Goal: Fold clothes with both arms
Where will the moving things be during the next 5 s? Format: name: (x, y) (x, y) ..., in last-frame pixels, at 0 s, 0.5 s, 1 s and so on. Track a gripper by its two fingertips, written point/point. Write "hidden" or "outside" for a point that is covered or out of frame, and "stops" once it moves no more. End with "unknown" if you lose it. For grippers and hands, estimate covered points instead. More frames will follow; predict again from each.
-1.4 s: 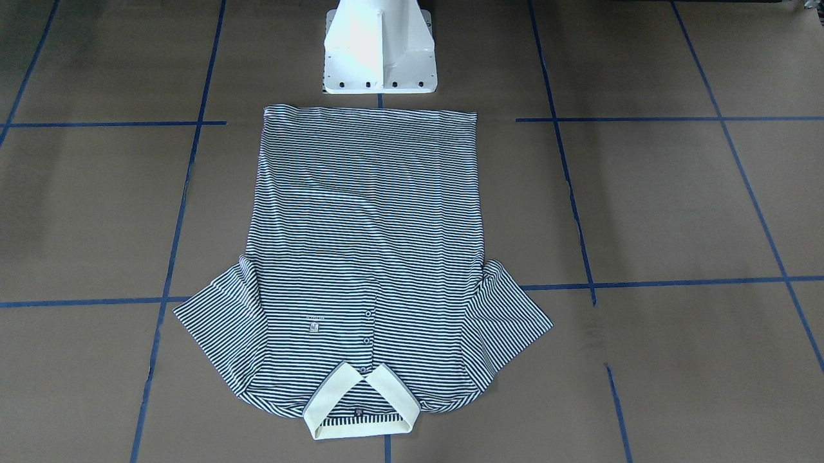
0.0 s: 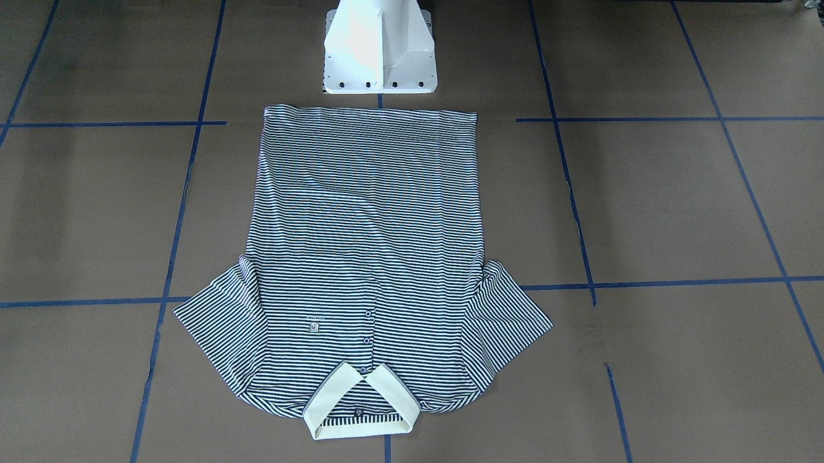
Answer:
robot's right gripper: outside outside (21, 253)/outside (141, 300)/(96, 302) (189, 309)/(153, 309) (200, 314)/(169, 314) (201, 315)/(171, 315) (200, 315)/(174, 314) (192, 311)/(192, 311) (242, 300)/(242, 300) (288, 314)/(288, 314)

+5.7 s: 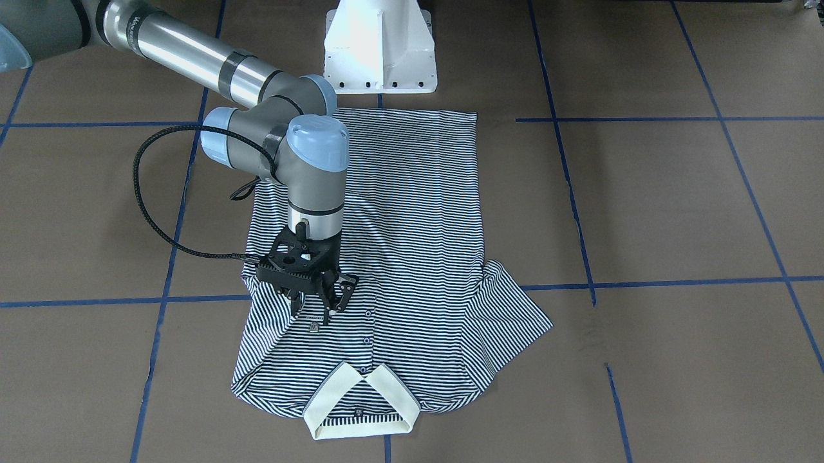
robot's left gripper: outside outside outside outside/(821, 181) (811, 240)/(755, 217) (677, 289)/(637, 281) (607, 332)/(580, 331) (574, 332)/(547, 330) (564, 329)/(537, 327) (557, 327)/(534, 325) (551, 326)/(536, 324)
robot's right gripper: (325, 322)/(298, 315) (336, 318)/(283, 308) (347, 318)/(297, 311) (318, 319)/(265, 313) (220, 299)/(162, 306) (142, 266)/(84, 276) (135, 264)/(77, 275) stops

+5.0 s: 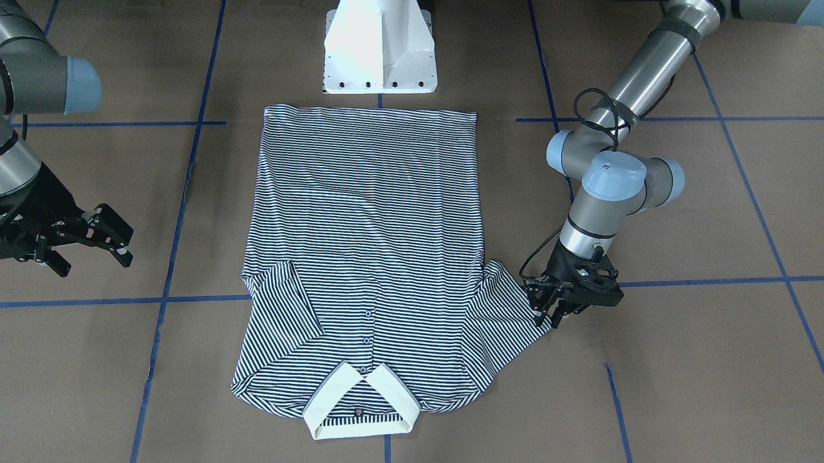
robot's left gripper: (551, 326)/(536, 324) (533, 320)/(533, 320) (495, 306)/(494, 306) (437, 312)/(436, 312) (430, 300)/(399, 301) (448, 252)/(397, 246) (471, 197)/(423, 185) (479, 166)/(434, 153) (490, 155)/(447, 143) (492, 149)/(449, 138) (491, 148)/(449, 137)
robot's right gripper: (129, 264)/(71, 273) (129, 264)/(71, 273) (129, 264)/(71, 273) (129, 264)/(71, 273) (129, 263)/(72, 272) (159, 247)/(106, 252) (221, 171)/(178, 171) (263, 128)/(228, 126) (272, 109)/(243, 104) (274, 108)/(252, 102) (281, 112)/(259, 106)

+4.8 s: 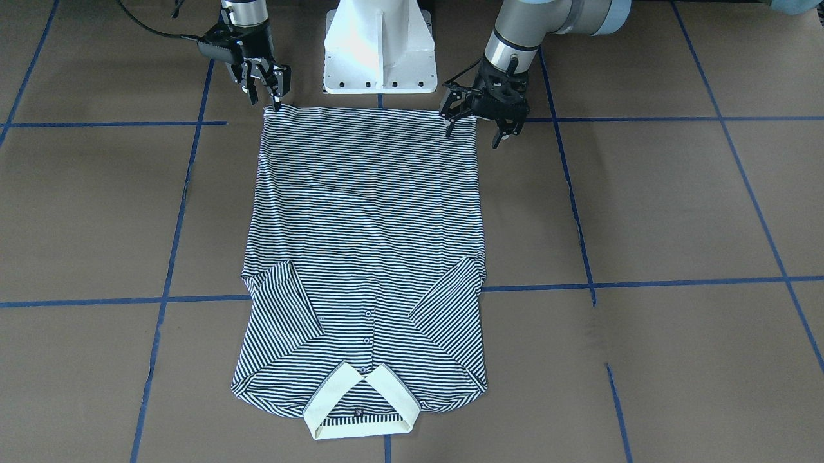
robot's left gripper: (491, 148)/(449, 137) (491, 148)/(449, 137) (491, 147)/(448, 136) (490, 146)/(448, 135) (490, 145)/(447, 134) (485, 140)/(443, 129) (474, 119)/(436, 114) (467, 111)/(444, 110) (474, 113)/(451, 112) (474, 115)/(453, 115) (464, 115)/(459, 115)
robot's right gripper: (278, 111)/(257, 104) (284, 110)/(262, 104) (284, 108)/(264, 102) (282, 110)/(265, 105) (275, 110)/(275, 110) (268, 107)/(267, 106) (263, 96)/(263, 96) stops

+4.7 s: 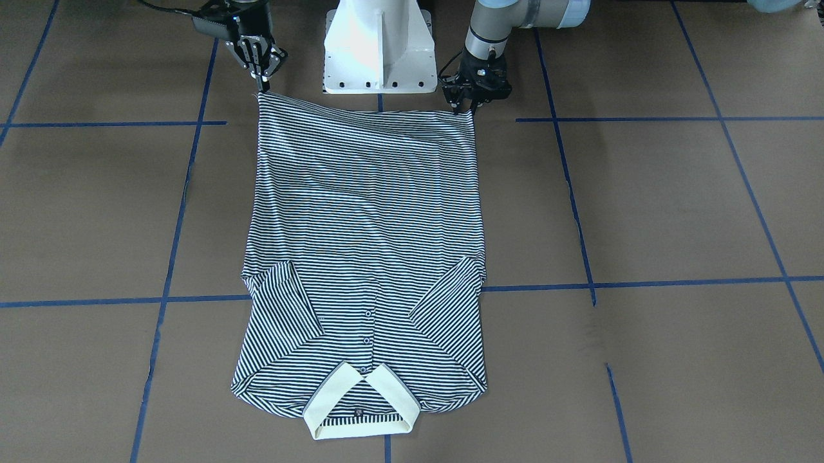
striped polo shirt with white collar: (364, 268) (364, 268) (366, 251) (371, 200) (371, 221) (372, 245) (372, 261) (373, 268) stops
robot's left gripper: (472, 115)/(454, 115) (462, 115)/(462, 115) (461, 98)/(461, 98) (466, 18)/(466, 18) (467, 28)/(467, 28) (485, 109)/(484, 109) (498, 221)/(498, 221) (512, 290)/(511, 289) (505, 315)/(504, 315) (516, 309)/(502, 307) (543, 271)/(498, 259)
robot's right gripper: (266, 91)/(266, 91) (266, 91)/(266, 91) (268, 84)/(267, 84) (256, 34)/(256, 34) (253, 43)/(252, 43) (250, 118)/(249, 118) (237, 218)/(236, 218) (242, 293)/(242, 293) (246, 310)/(246, 310) (249, 312)/(238, 308) (252, 307)/(204, 298)

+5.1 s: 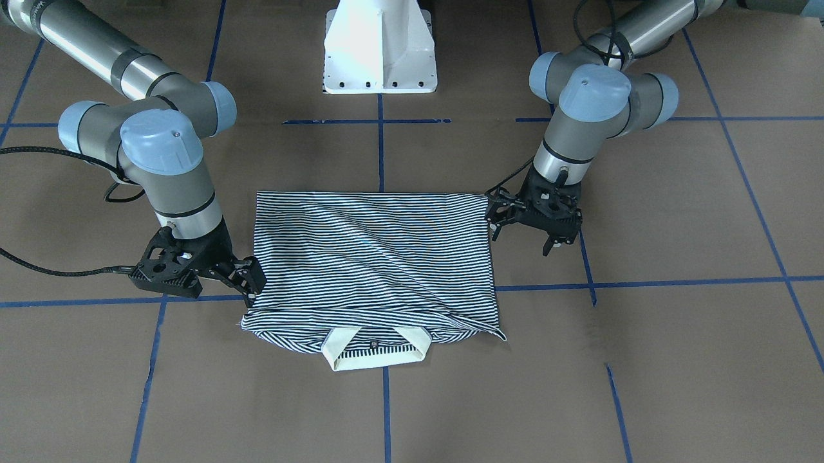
striped polo shirt with white collar: (373, 273) (373, 273) (374, 273) (391, 276) (407, 280) (424, 283) (453, 318) (459, 325) stops
robot's left gripper: (543, 257)/(496, 243) (517, 212)/(481, 201) (492, 201)/(473, 196) (482, 198)/(482, 198) (505, 210)/(505, 210) (570, 277)/(570, 277) (596, 375)/(596, 375) (615, 405)/(605, 403) (645, 398)/(592, 382) (648, 389)/(589, 371) (647, 388)/(589, 370)
robot's right gripper: (251, 304)/(202, 296) (249, 303)/(199, 295) (246, 304)/(197, 296) (246, 304)/(196, 296) (244, 305)/(195, 296) (243, 305)/(195, 296) (246, 303)/(198, 293) (264, 296)/(217, 287) (325, 305)/(284, 292) (370, 318)/(349, 309) (373, 319)/(351, 309)

